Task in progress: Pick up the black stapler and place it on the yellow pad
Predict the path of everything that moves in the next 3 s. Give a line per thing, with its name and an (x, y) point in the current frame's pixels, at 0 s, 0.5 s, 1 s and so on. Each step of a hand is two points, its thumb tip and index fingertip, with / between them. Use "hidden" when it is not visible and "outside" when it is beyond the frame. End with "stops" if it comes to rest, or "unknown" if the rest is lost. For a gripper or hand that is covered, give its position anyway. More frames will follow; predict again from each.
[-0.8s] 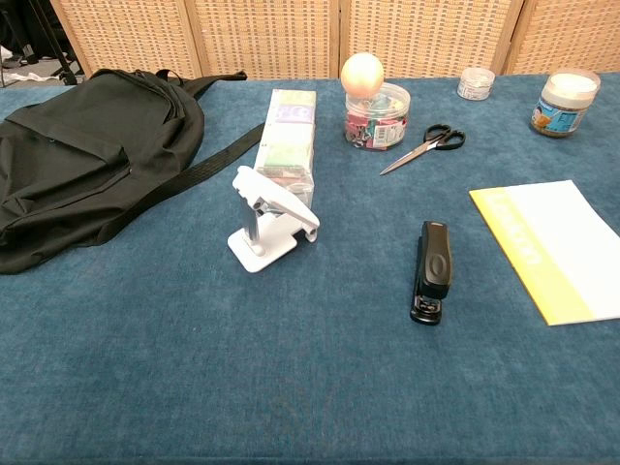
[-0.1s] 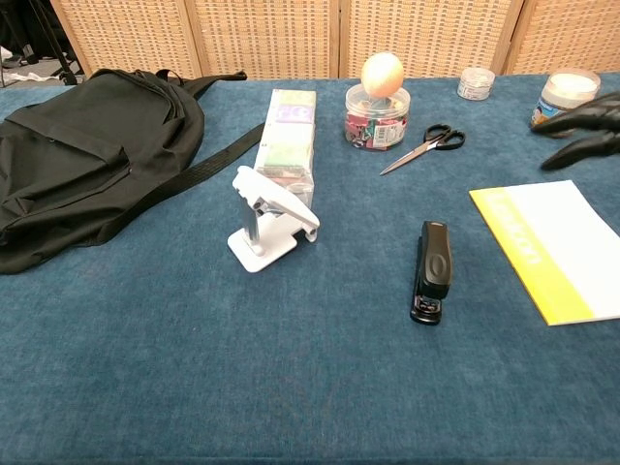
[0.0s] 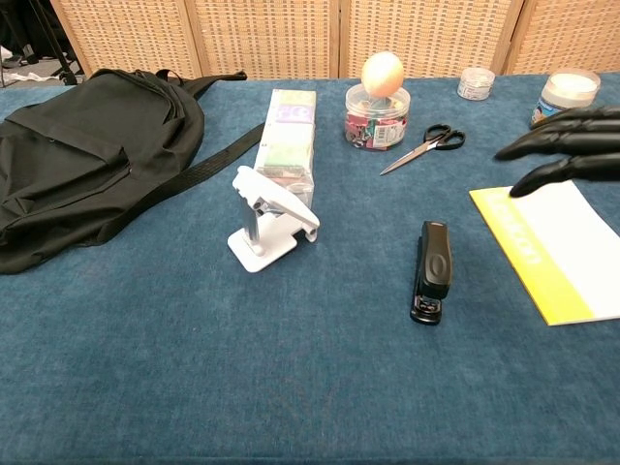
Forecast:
black stapler: (431, 272) (431, 272) (431, 272) (427, 258) (510, 216) (545, 218) (545, 237)
five-fingered robot hand: (618, 242)/(511, 194) (539, 275)/(427, 233) (478, 283)/(397, 259) (449, 265)/(410, 255) (527, 225)/(497, 215) (560, 226)/(531, 215) (593, 244)/(510, 197)

